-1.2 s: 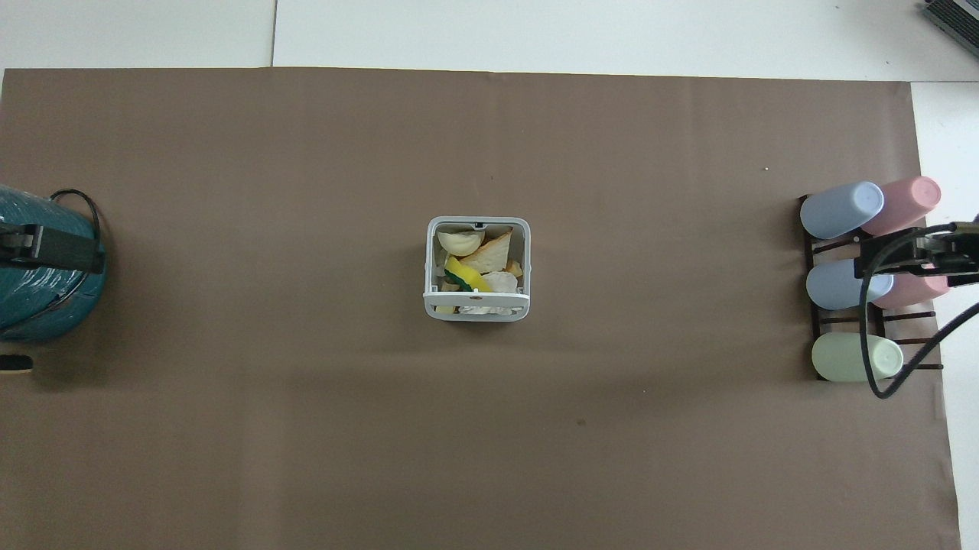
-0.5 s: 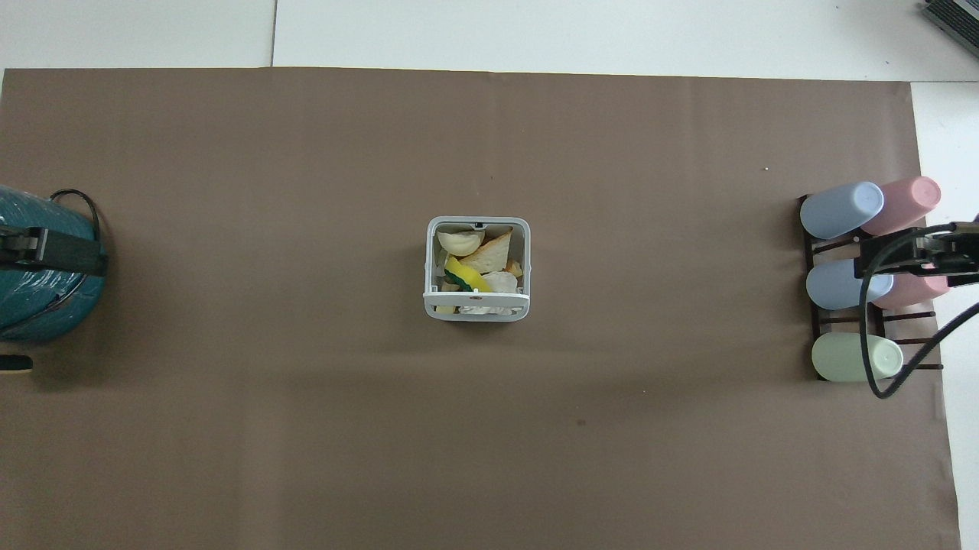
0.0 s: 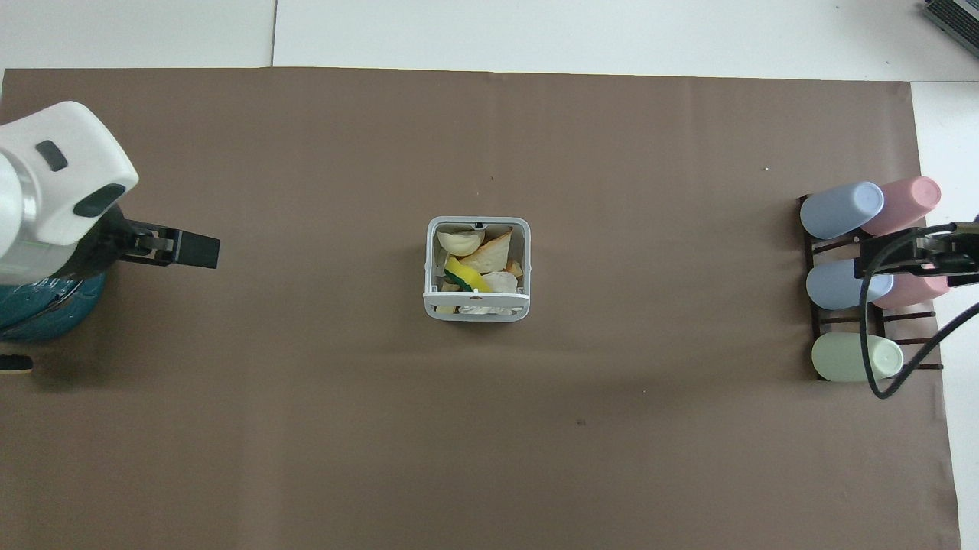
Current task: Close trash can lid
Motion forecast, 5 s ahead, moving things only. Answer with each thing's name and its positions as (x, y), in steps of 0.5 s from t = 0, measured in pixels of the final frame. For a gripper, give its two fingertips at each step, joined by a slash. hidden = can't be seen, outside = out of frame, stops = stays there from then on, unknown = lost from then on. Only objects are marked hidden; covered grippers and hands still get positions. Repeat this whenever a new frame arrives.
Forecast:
white trash can lid: (477, 306) (477, 306) (477, 306) (477, 306) (477, 294) (477, 275) stops
robot's left gripper: (220, 255)/(135, 245) (347, 307)/(293, 297) (412, 331)/(411, 330) (472, 314)/(471, 314) (483, 276)/(482, 276) (484, 246)/(483, 246) (494, 230)/(493, 230) (482, 246)/(481, 246) (445, 275)/(425, 273) (336, 256)/(264, 262) (174, 246)/(93, 247)

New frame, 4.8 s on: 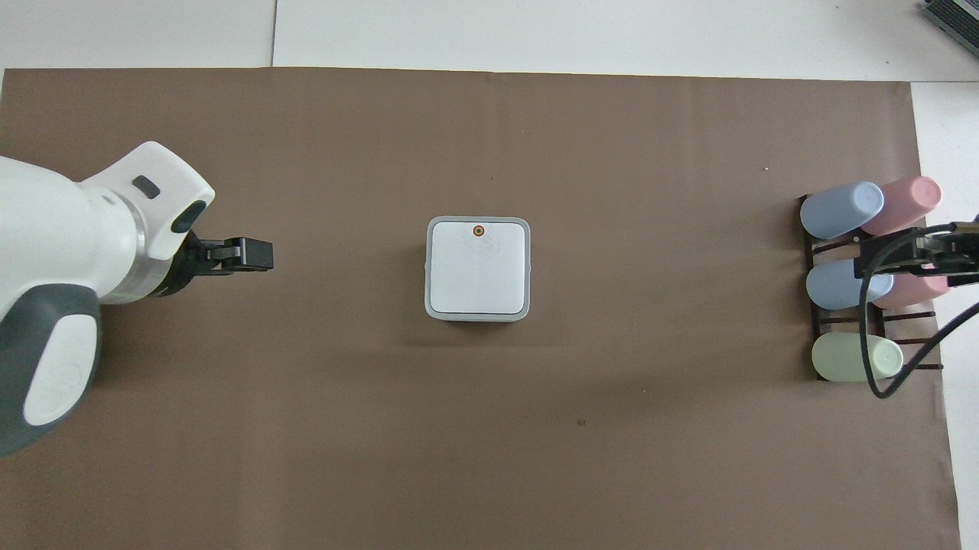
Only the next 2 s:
robot's left gripper: (247, 255)/(170, 262) (109, 232)/(19, 232) (85, 212)/outside (76, 246)/outside (78, 269)/outside

